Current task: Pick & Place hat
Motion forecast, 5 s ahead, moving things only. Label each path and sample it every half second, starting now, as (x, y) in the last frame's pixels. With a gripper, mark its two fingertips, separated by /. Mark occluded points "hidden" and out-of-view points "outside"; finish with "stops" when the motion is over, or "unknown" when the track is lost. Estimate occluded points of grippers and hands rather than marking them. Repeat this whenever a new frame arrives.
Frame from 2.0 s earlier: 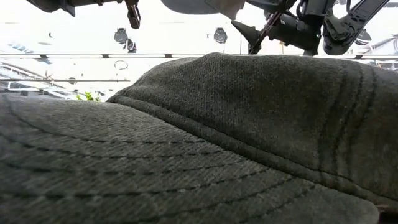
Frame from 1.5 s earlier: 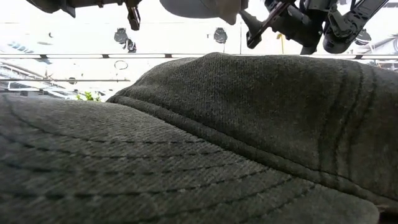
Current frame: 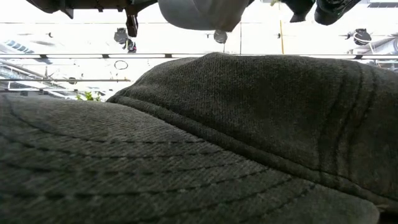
gray baseball cap: (205, 9) (206, 14) (205, 13) (244, 31) (282, 48) (307, 61) (318, 62) hidden hidden hidden hidden
robot's left gripper: outside outside outside (155, 4)/outside (157, 18)/(159, 2) (157, 20)/(159, 4) (156, 21)/(159, 5) (156, 21)/(159, 6) (156, 25)/(159, 10) stops
robot's right gripper: outside outside outside outside (271, 34)/(271, 34) (290, 58)/(290, 58) (299, 56)/(299, 56) (299, 76)/(299, 76) (292, 84)/(292, 84) (299, 106)/(299, 106) (301, 117)/(301, 116)

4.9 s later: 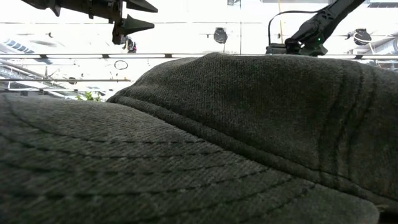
robot's right gripper: (301, 116)/(301, 116) (292, 108)/(291, 104) (287, 86)/(292, 78) (283, 69)/(289, 66) (320, 90)/(320, 90) (326, 109)/(326, 109) (318, 103)/(318, 103) (345, 102)/(345, 102) (337, 110)/(337, 110) (320, 109)/(320, 109) (329, 126)/(329, 126)

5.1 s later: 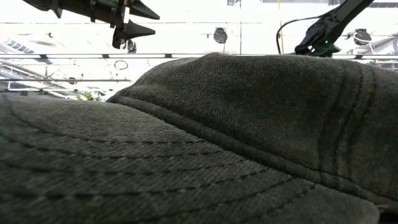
gray baseball cap: hidden hidden hidden hidden hidden hidden hidden hidden hidden (220, 60) (232, 35)
robot's left gripper: (157, 31)/(161, 17) (156, 37)/(160, 23) (149, 77)/(158, 75) (181, 99)/(190, 96) (213, 109)/(217, 111) (215, 123)/(219, 124) (217, 126)/(218, 127) (202, 121)/(202, 122) (205, 66)/(205, 66) (207, 41)/(206, 41) (220, 9)/(220, 10)
robot's right gripper: (330, 126)/(330, 126) (321, 102)/(321, 102) (270, 59)/(271, 60) (261, 51)/(262, 59) (263, 55)/(263, 63) (263, 57)/(263, 65) (264, 58)/(264, 65) (264, 60)/(264, 67) (264, 59)/(264, 67) (264, 40)/(263, 56) (261, 22)/(255, 40)

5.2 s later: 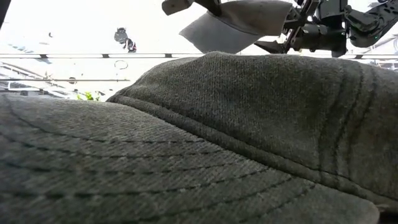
gray baseball cap: (236, 26) (235, 27) (234, 28) (233, 28) (245, 27) (275, 23) (286, 39) (296, 54) (302, 60) (307, 64) hidden
robot's left gripper: (220, 9)/(220, 9) (224, 18)/(224, 19) (220, 18)/(220, 19) (217, 24)/(217, 24) (217, 29)/(217, 30) (221, 33)/(221, 36) (217, 50)/(218, 50) (222, 49)/(222, 48) stops
robot's right gripper: (259, 22)/(254, 40) outside outside/(246, 10) outside/(237, 15) outside outside (264, 6)/(264, 6) (273, 25)/(273, 25) (284, 40)/(284, 40) (280, 53)/(280, 53) (287, 84)/(287, 84)

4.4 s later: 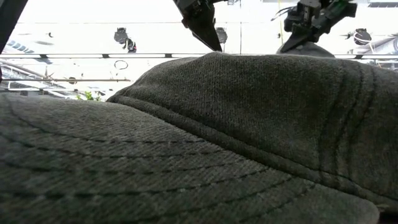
robot's left gripper: (221, 50)/(221, 49) (220, 51)/(220, 49) (220, 52)/(220, 50) (220, 52)/(220, 50) (220, 52)/(220, 50) (220, 52)/(220, 51) (220, 53)/(220, 52) (219, 54)/(219, 53) (219, 54)/(219, 53) (219, 54)/(220, 53) (215, 56)/(217, 54)
robot's right gripper: (281, 51)/(281, 51) (286, 80)/(286, 80) (286, 106)/(286, 106) (291, 102)/(294, 100) (286, 73)/(293, 75) (317, 96)/(317, 96) (330, 98)/(330, 98) (322, 114)/(322, 114) (319, 107)/(319, 107) (290, 56)/(290, 56) (324, 46)/(321, 58)

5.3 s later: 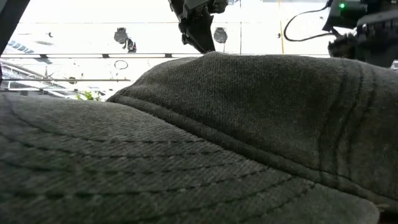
dark olive stitched cap: (208, 146) (208, 146) (208, 146) (208, 146) (208, 146) (208, 146) (208, 146) (208, 146) (203, 144) (190, 139) (179, 137)
robot's left gripper: (214, 57)/(215, 55) (214, 57)/(216, 55) (214, 57)/(216, 55) (214, 57)/(216, 55) (214, 57)/(216, 55) (215, 56)/(217, 54) (214, 57)/(215, 55) (215, 57)/(215, 55) (214, 69)/(214, 68) (218, 65)/(219, 64) (222, 62)/(223, 61)
robot's right gripper: (376, 80)/(378, 96) (372, 111)/(381, 125) (342, 70)/(348, 95) (387, 96)/outside (386, 105)/outside (334, 61)/(344, 87) (345, 36)/(361, 62) (385, 90)/outside (385, 129)/outside (328, 76)/(342, 103) (300, 13)/(300, 46)

